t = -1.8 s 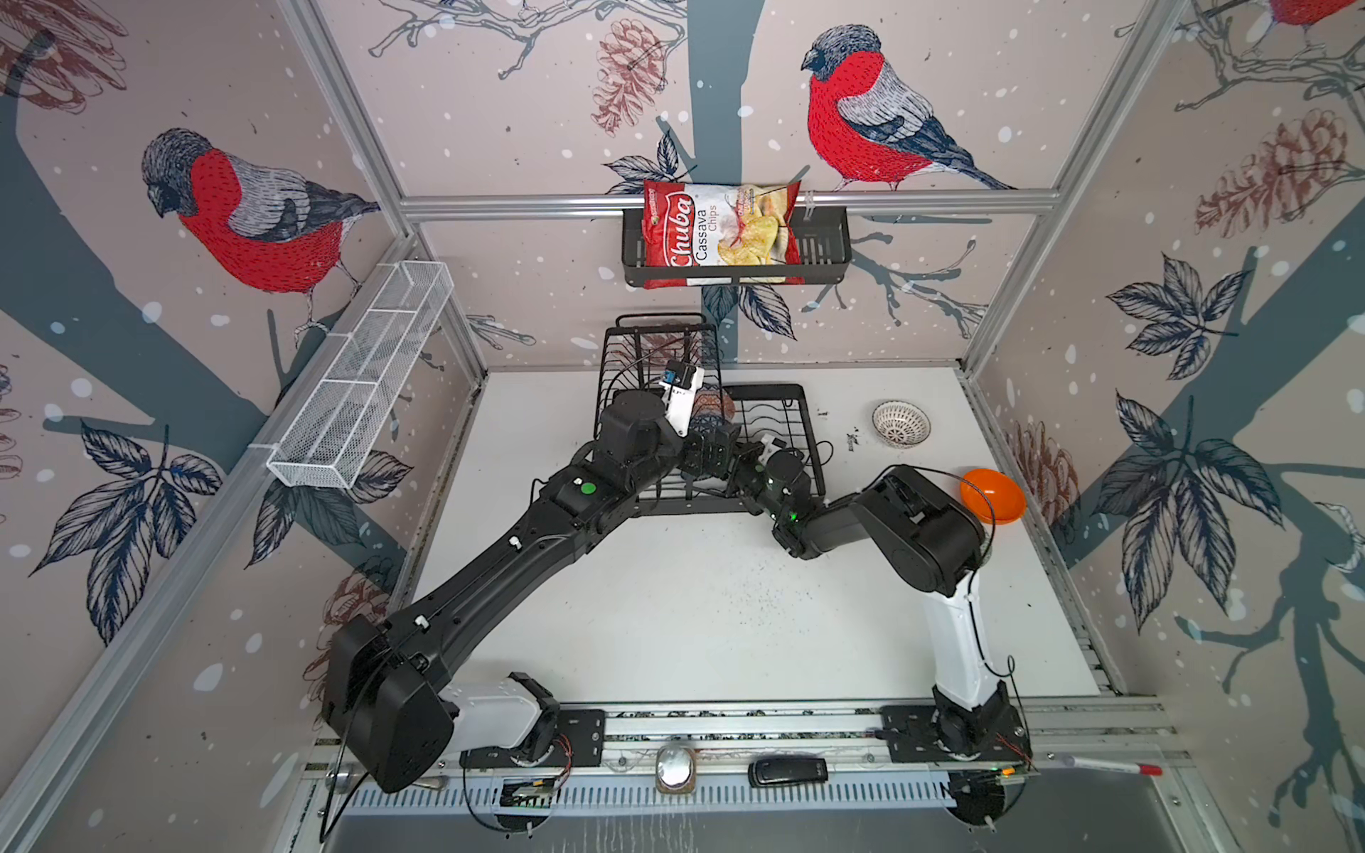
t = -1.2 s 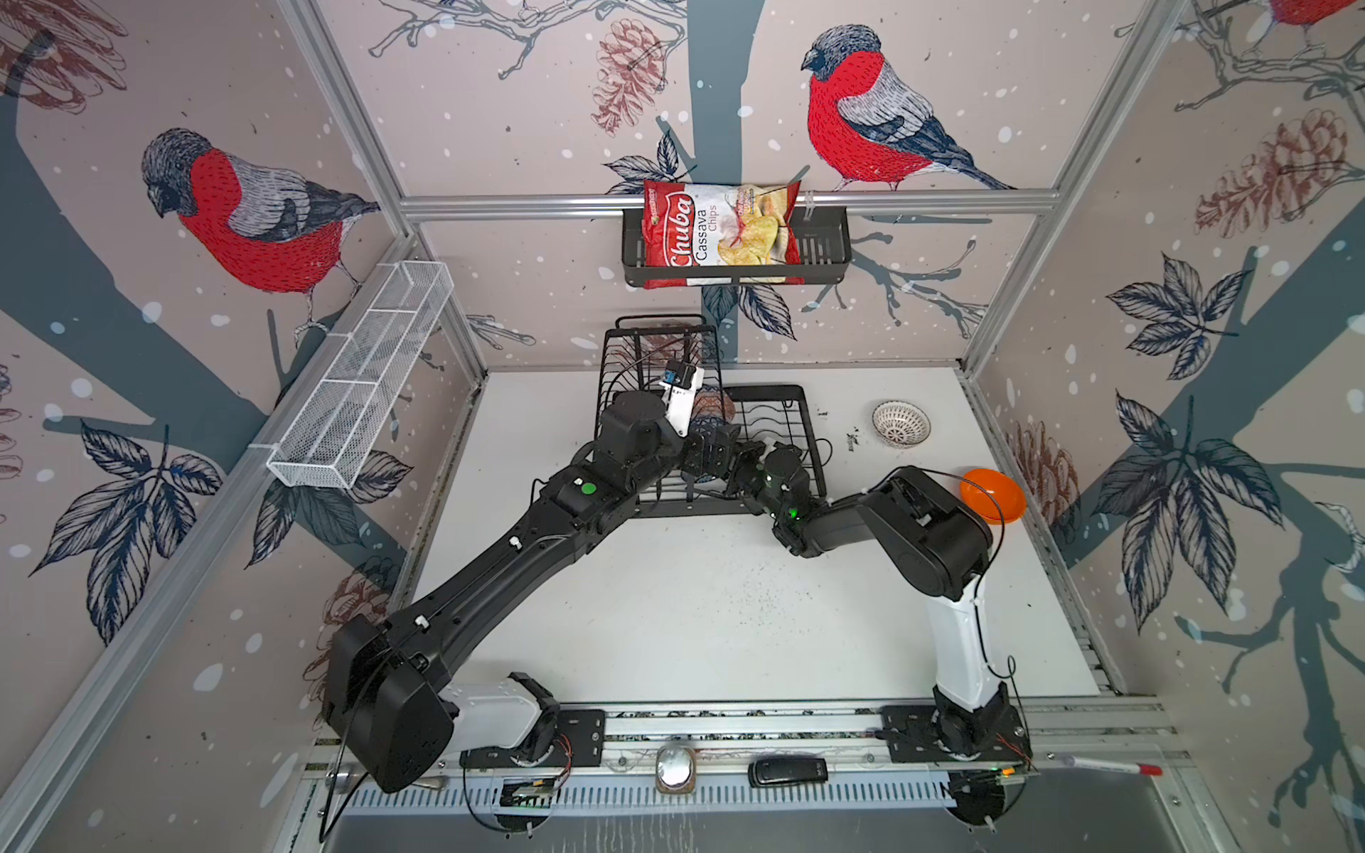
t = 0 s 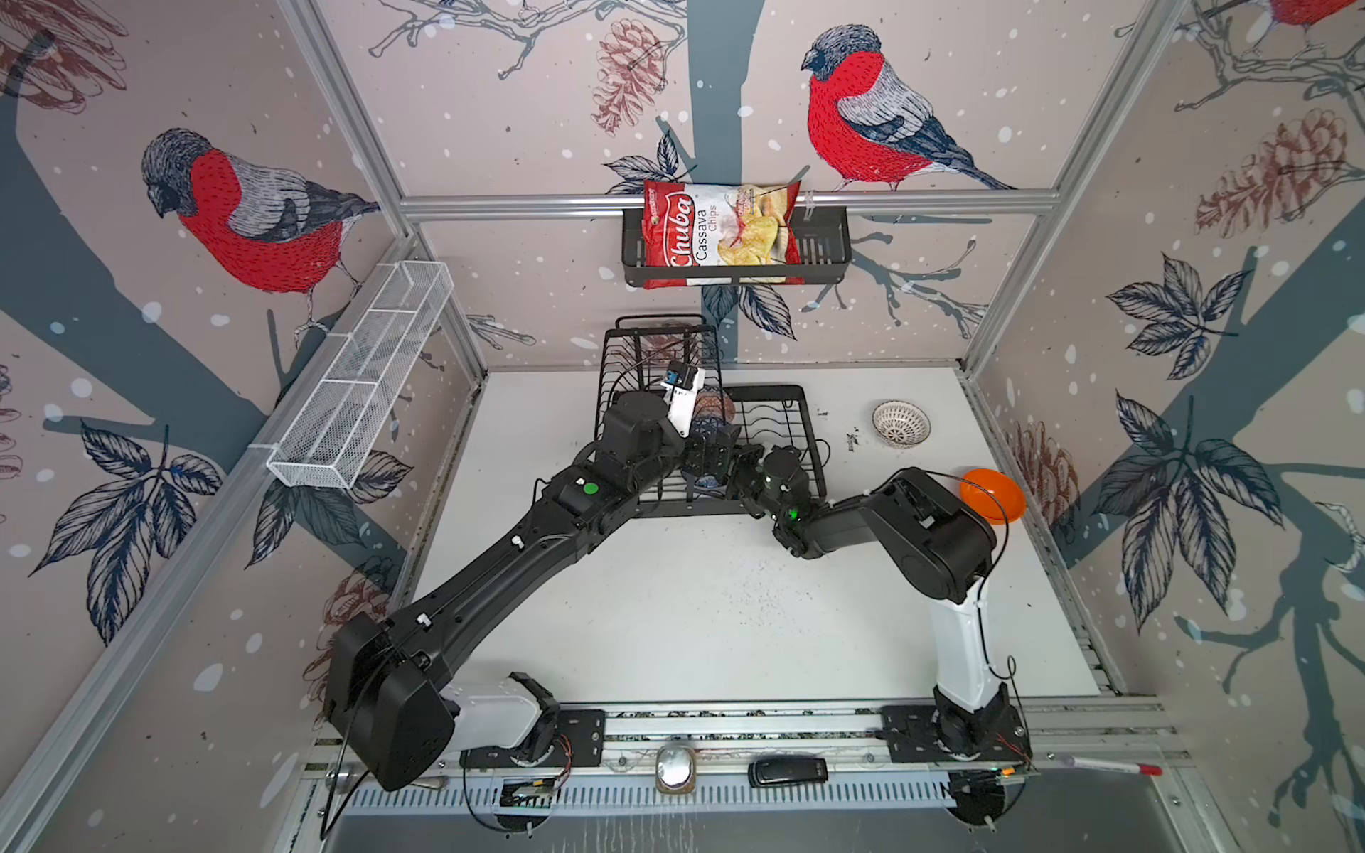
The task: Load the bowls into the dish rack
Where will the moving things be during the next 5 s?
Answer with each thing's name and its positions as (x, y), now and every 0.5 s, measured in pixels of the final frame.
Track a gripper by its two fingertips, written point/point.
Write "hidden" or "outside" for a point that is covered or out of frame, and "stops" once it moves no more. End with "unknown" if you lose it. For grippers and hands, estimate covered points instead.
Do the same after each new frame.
robot's left gripper: (686, 408)/(739, 428) (686, 408)/(739, 428) (687, 408)/(739, 429) (687, 408)/(739, 429) (687, 408)/(739, 429) (687, 408)/(739, 429) (687, 408)/(739, 429) (685, 408)/(738, 429) (685, 405)/(738, 429) (717, 386)/(769, 414) (791, 400)/(844, 436)
robot's right gripper: (708, 442)/(706, 449) (708, 442)/(705, 452) (709, 440)/(706, 456) (712, 439)/(709, 458) (712, 434)/(708, 457) (714, 431)/(710, 461) (720, 426)/(714, 469) (730, 426)/(723, 469) (750, 419)/(743, 463) (798, 401)/(797, 443) (878, 415)/(903, 456)

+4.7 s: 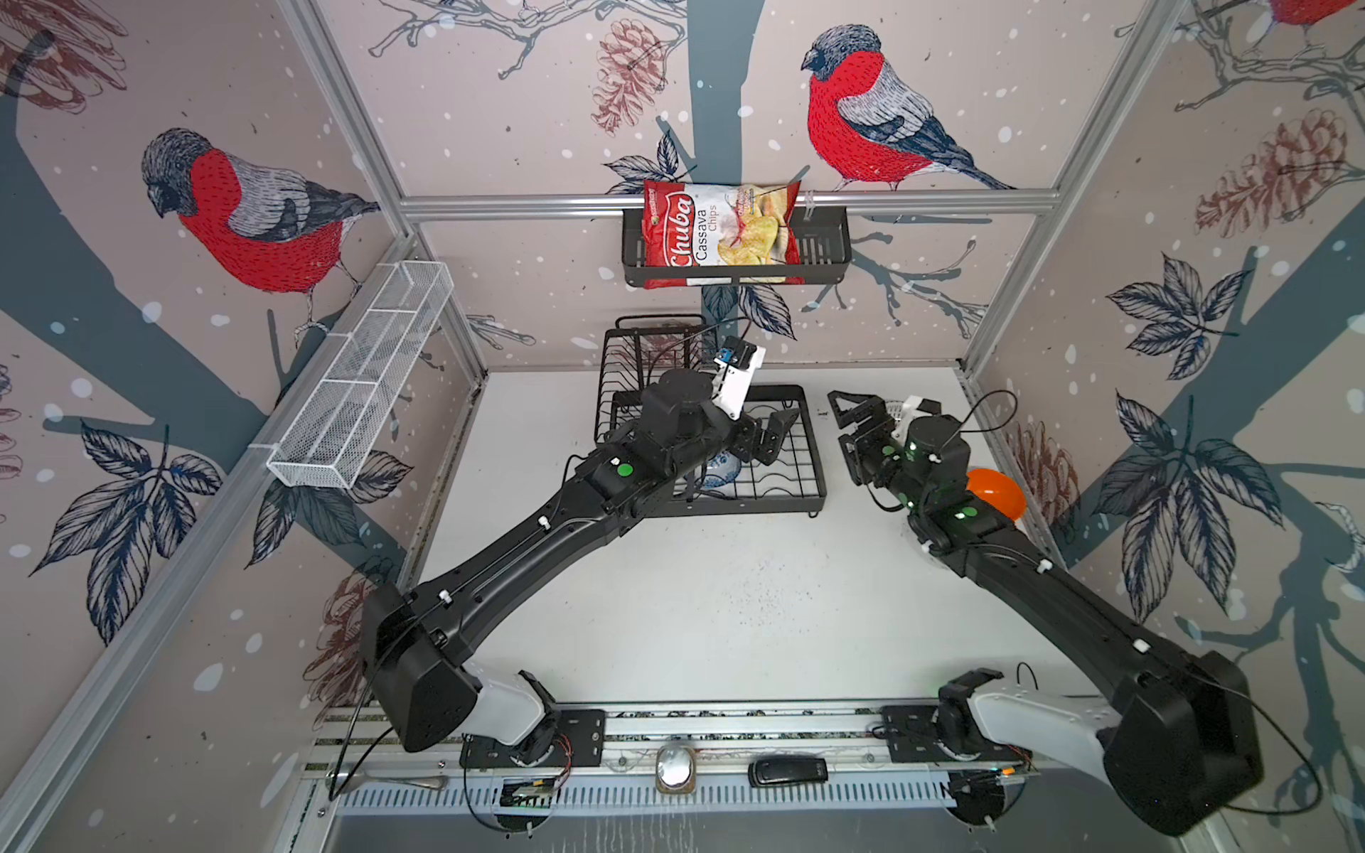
green patterned bowl: (951, 537) (951, 537) (951, 537) (951, 537) (951, 537) (890, 537) (854, 537) stops
robot's left gripper: (744, 382)/(798, 413) (818, 408)/(870, 446) (834, 437)/(882, 472) (824, 461)/(870, 498) (821, 466)/(866, 503) (782, 432)/(831, 460) (766, 420)/(817, 445) (764, 419)/(815, 443) (787, 434)/(835, 465) (810, 458)/(856, 496) (812, 462)/(857, 499)
robot's right gripper: (832, 394)/(842, 436) (909, 452)/(943, 494) (923, 506)/(952, 536) (912, 519)/(935, 537) (931, 518)/(933, 520) (841, 524)/(844, 526) (813, 531)/(824, 535) (806, 523)/(824, 530) (851, 497)/(892, 520) (864, 529)/(906, 554) (863, 543)/(884, 555)

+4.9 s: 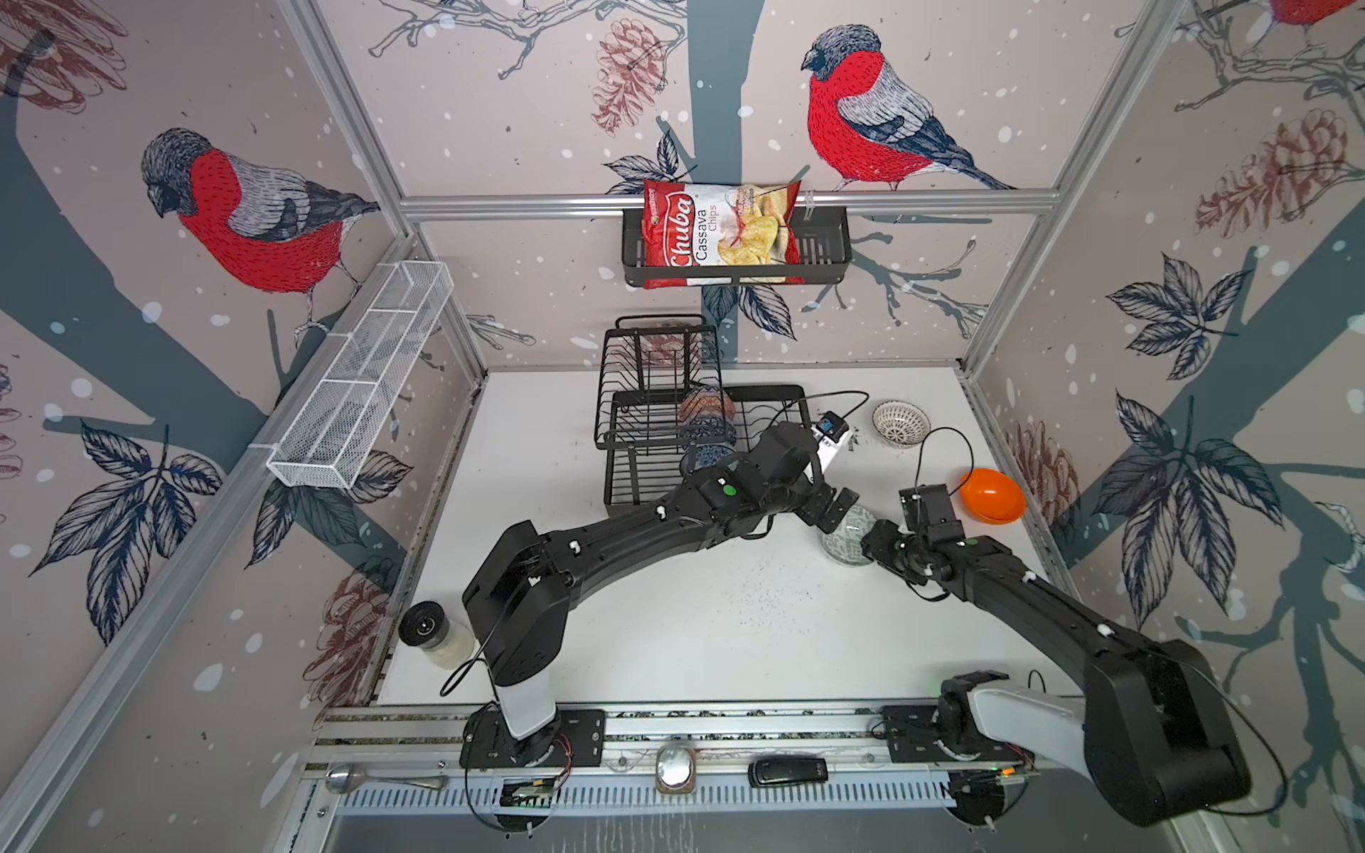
green patterned bowl: (851, 535) (851, 535) (860, 522) (875, 480) (878, 445) (870, 433) (874, 409) (847, 397) (838, 375) (828, 354) (821, 337)
robot's left gripper: (811, 461)/(857, 498) (814, 463)/(859, 500) (812, 466)/(857, 503) (814, 446)/(861, 470) (838, 421)/(862, 428) (842, 417)/(845, 418) (843, 397)/(849, 398) (811, 387)/(817, 387) (785, 348)/(792, 348) (781, 332)/(787, 332) (782, 328)/(789, 329)
robot's right gripper: (863, 542)/(887, 557) (868, 542)/(876, 546) (881, 535)/(884, 537) (902, 498)/(905, 500) (895, 451)/(897, 453) (893, 444)/(897, 446) (890, 425)/(905, 438) (890, 410)/(928, 443) (919, 373)/(932, 415) (901, 317)/(886, 359) (859, 299)/(834, 341)

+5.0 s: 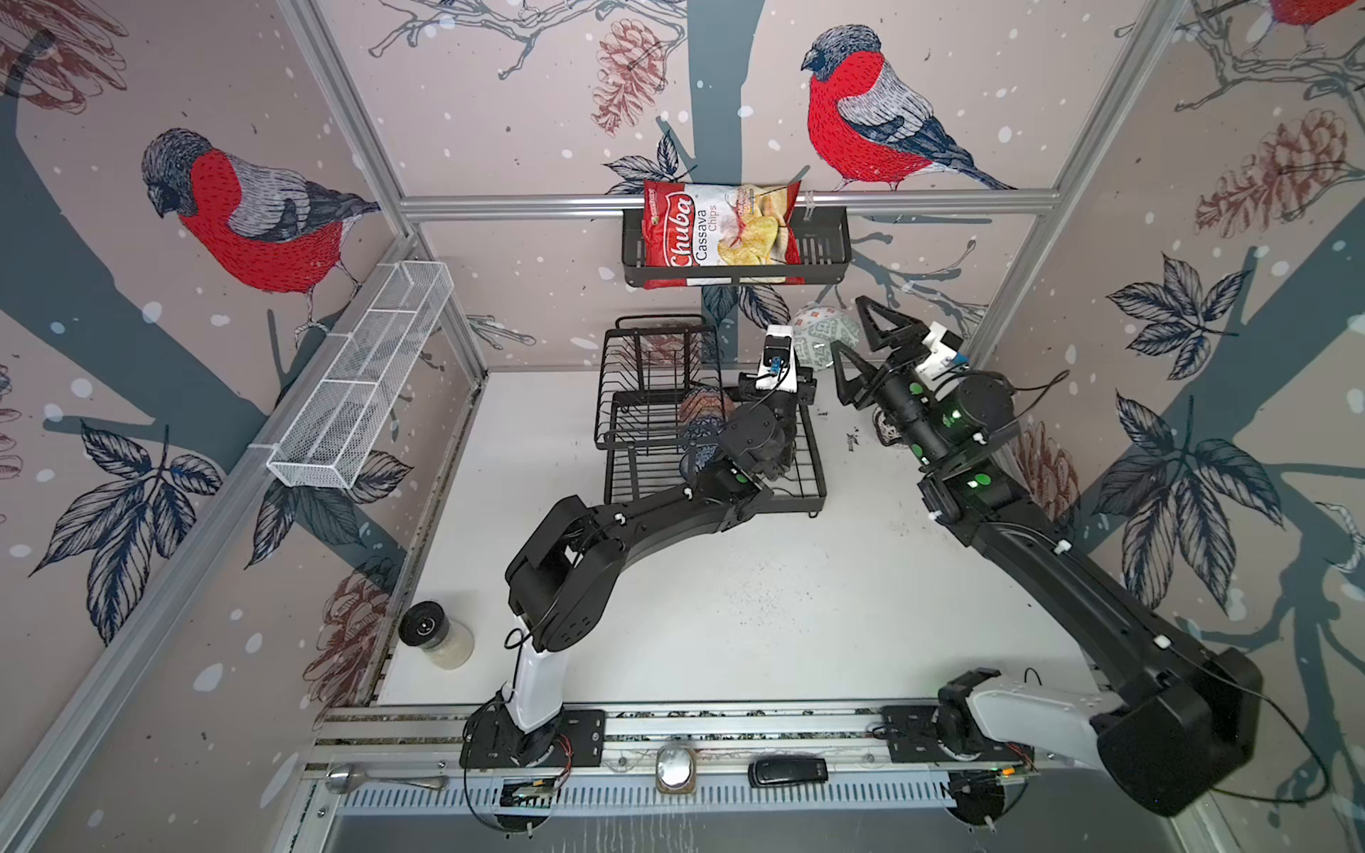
green patterned bowl: (821, 337) (816, 342) (811, 345) (804, 333) (815, 324) (825, 321) (834, 328) (842, 339) (818, 348) (793, 362) (774, 380)
robot's left gripper: (782, 328)/(789, 329) (783, 331)/(791, 332) (777, 340)/(784, 341) (772, 339)/(778, 340) (780, 335)/(795, 336) (764, 340)/(820, 349) (756, 343)/(821, 360) (757, 340)/(814, 361) (747, 351)/(798, 374) (739, 360)/(784, 390) (730, 377)/(774, 407)
robot's right gripper: (859, 299)/(834, 341) (843, 297)/(821, 327) (836, 310)/(826, 321) (828, 313)/(825, 317) (841, 311)/(837, 314) (858, 308)/(854, 310) (869, 322)/(866, 323) (858, 333)/(856, 334) (825, 340)/(824, 341) (802, 354)/(801, 356) (788, 366)/(787, 368)

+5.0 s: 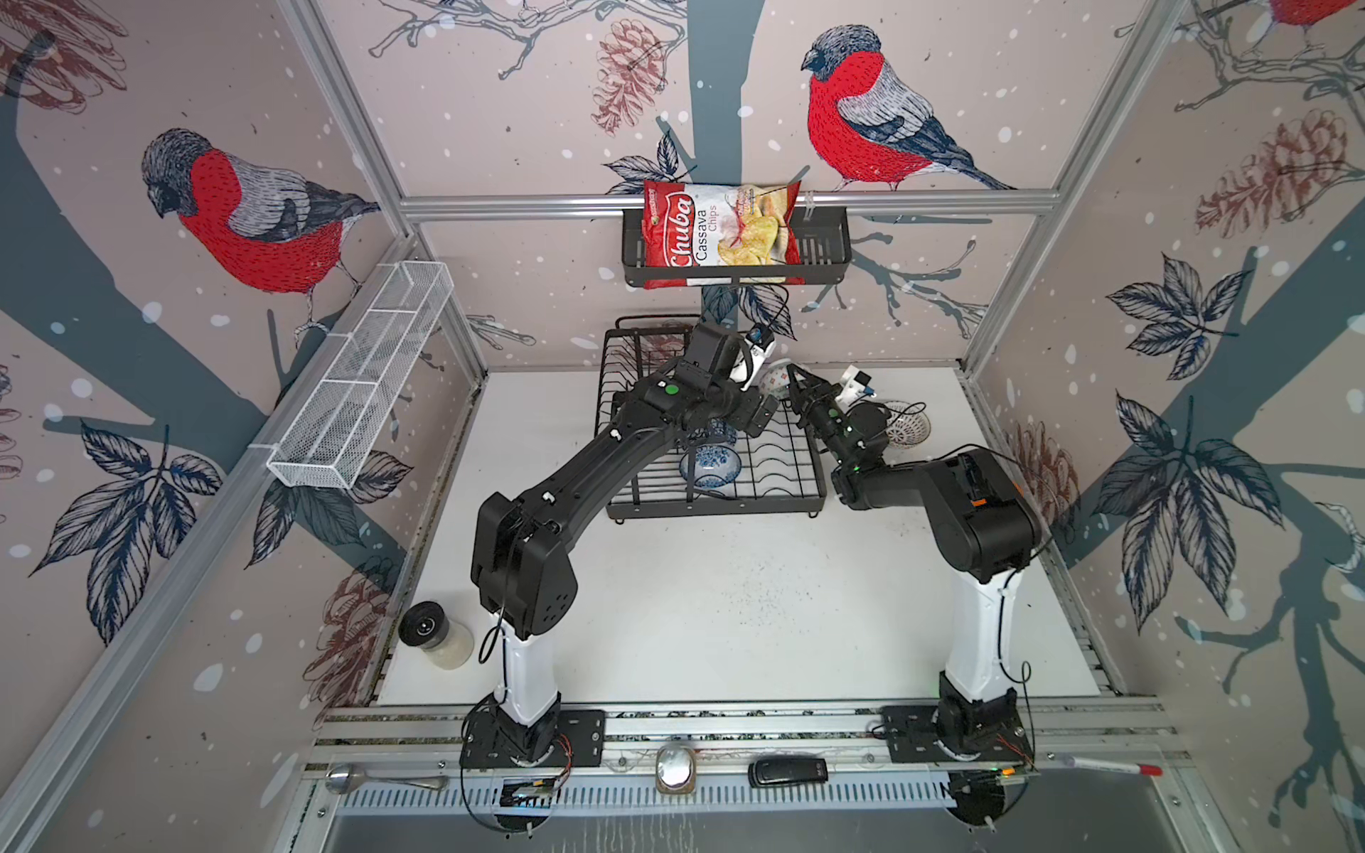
green patterned bowl: (774, 380) (766, 397) (764, 401) stops
robot's right gripper: (788, 366)/(787, 368) (777, 378)/(776, 380) (773, 378)/(772, 380) (772, 381)/(771, 383) (768, 385)/(767, 387) stops

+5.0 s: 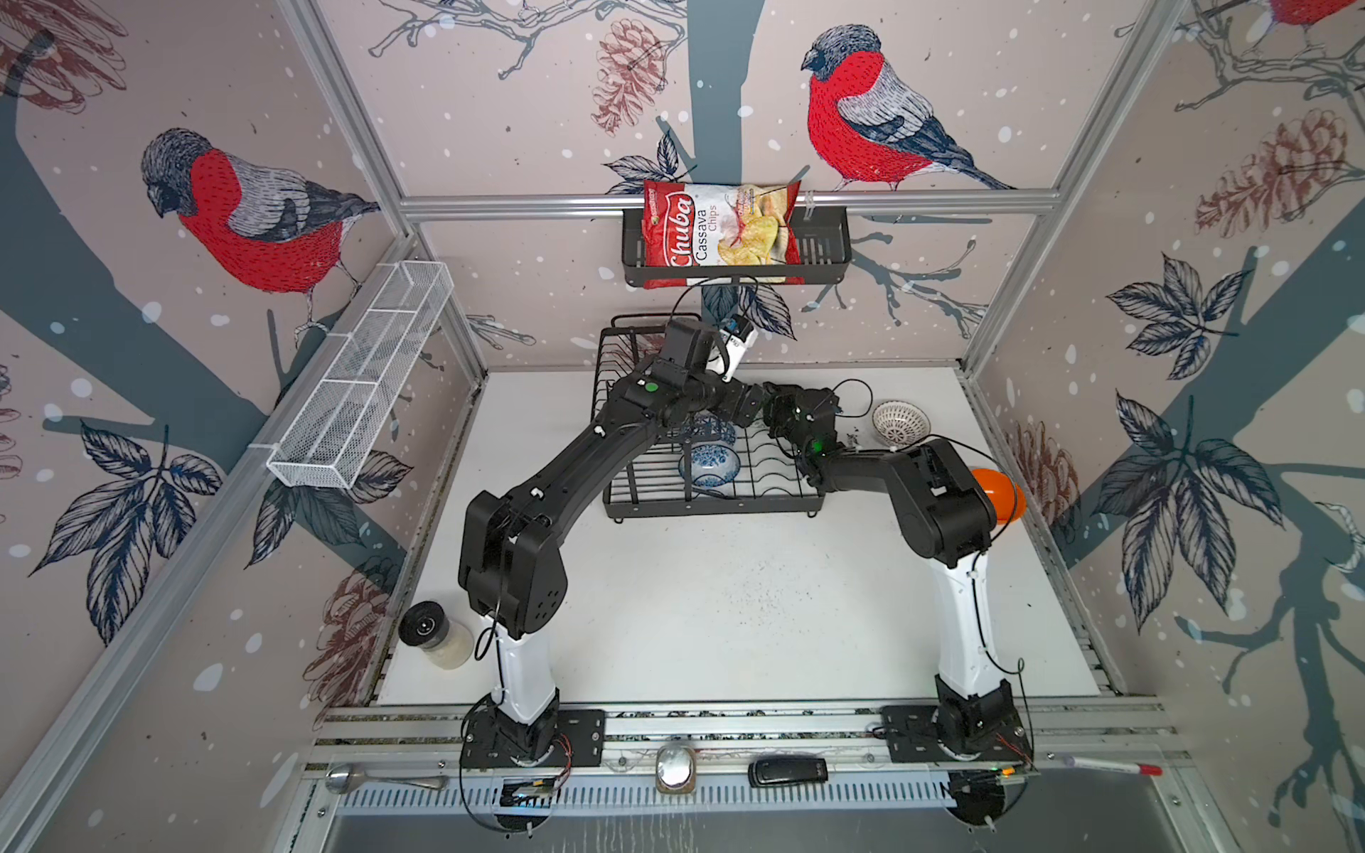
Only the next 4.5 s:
robot's left gripper: (721, 371)/(765, 397) (721, 371)/(764, 397) (721, 371)/(764, 396) (719, 370)/(762, 395) (718, 370)/(762, 395) (717, 370)/(761, 394) (719, 370)/(763, 392) (754, 396)/(796, 428) (815, 434)/(852, 478) (814, 447)/(851, 492)
robot's right gripper: (764, 384)/(763, 392) (764, 384)/(762, 394) (763, 383)/(762, 395) (762, 383)/(761, 396) (763, 376)/(761, 392) (770, 372)/(768, 398) (786, 361)/(789, 404) (862, 382)/(885, 425) (930, 431)/(969, 472) (952, 467)/(988, 500)

